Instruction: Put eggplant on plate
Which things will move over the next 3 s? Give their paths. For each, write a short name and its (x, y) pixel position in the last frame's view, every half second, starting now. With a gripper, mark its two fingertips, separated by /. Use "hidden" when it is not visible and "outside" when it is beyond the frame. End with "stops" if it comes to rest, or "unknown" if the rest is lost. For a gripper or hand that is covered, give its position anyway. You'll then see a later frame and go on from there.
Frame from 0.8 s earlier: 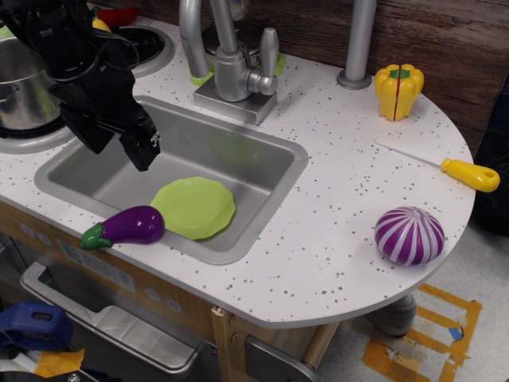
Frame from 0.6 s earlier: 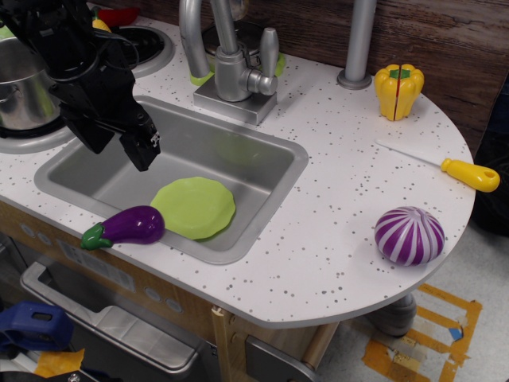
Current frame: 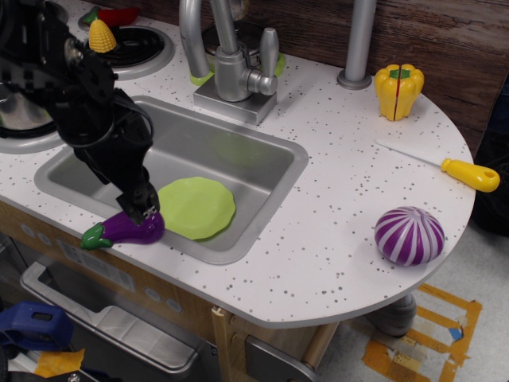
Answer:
purple toy eggplant: (127, 227) (127, 227) (127, 227) (127, 227) (126, 227) (122, 228) (122, 197)
black robot gripper: (108, 184)/(142, 224) (124, 187)/(135, 233) (137, 185)/(139, 233) (139, 191)/(139, 238) (144, 198)/(144, 244) (145, 200)/(146, 242) (148, 173)/(150, 208)

